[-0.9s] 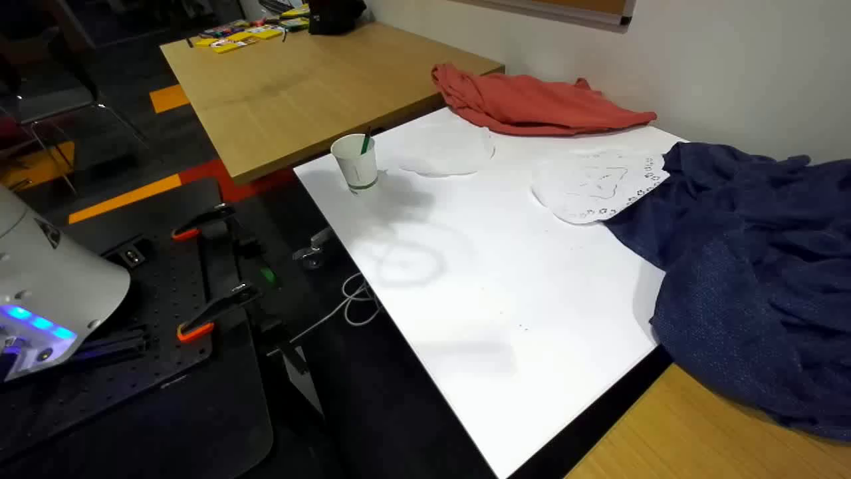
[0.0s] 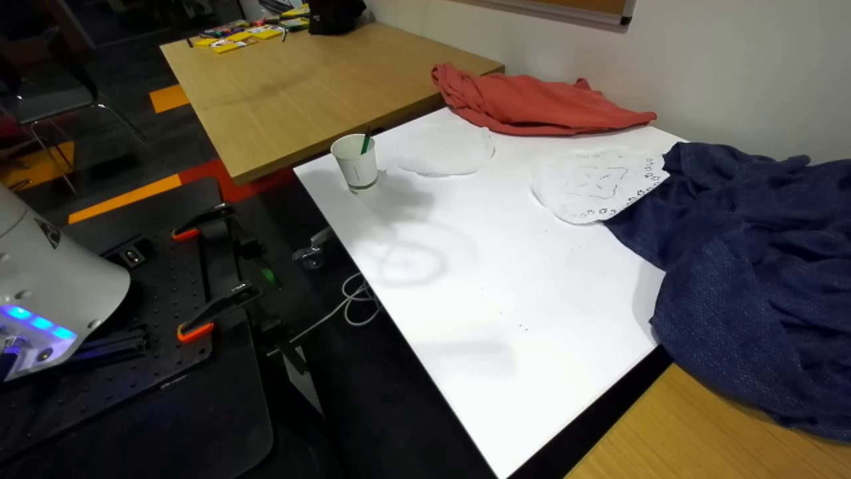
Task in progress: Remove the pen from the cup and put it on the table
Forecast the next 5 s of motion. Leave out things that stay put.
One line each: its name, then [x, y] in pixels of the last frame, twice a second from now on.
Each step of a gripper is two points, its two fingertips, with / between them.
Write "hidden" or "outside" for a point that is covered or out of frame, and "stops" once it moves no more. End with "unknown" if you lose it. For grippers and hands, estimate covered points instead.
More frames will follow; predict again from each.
gripper: outside outside [316, 50]/[276, 41] [319, 91]/[285, 81] [332, 105]/[303, 93] [342, 110]/[315, 97] [344, 114]/[319, 103] [344, 125]/[327, 117] [344, 135]/[334, 129] [352, 141]/[342, 136] [364, 146]/[356, 141]

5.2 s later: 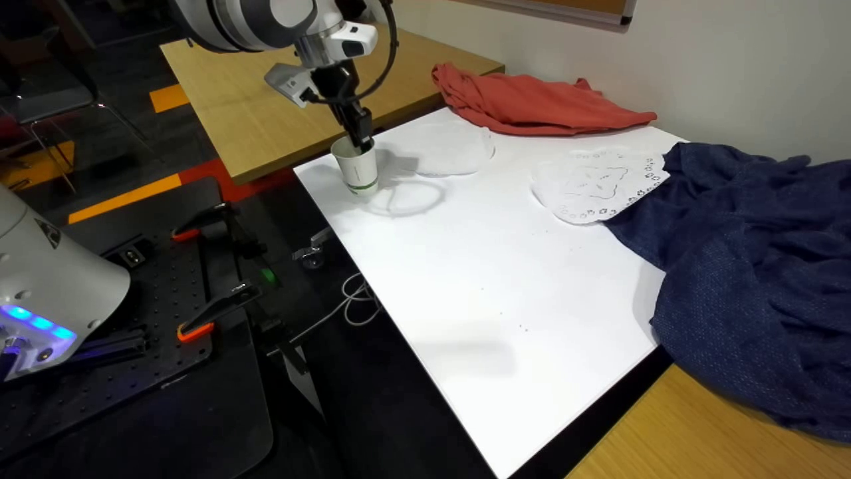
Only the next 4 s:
green pen: [362, 154] [360, 156] [349, 139] [344, 91] [377, 102] [409, 115] [418, 160] [423, 188] [429, 205]
gripper: [367, 149]/[359, 144] [365, 150]/[362, 148] [354, 118]/[351, 116] [343, 63]/[340, 63] [365, 44]/[362, 45] [415, 88]/[411, 88] [427, 141]/[423, 140] [429, 160]/[419, 157] [430, 130]/[403, 126]

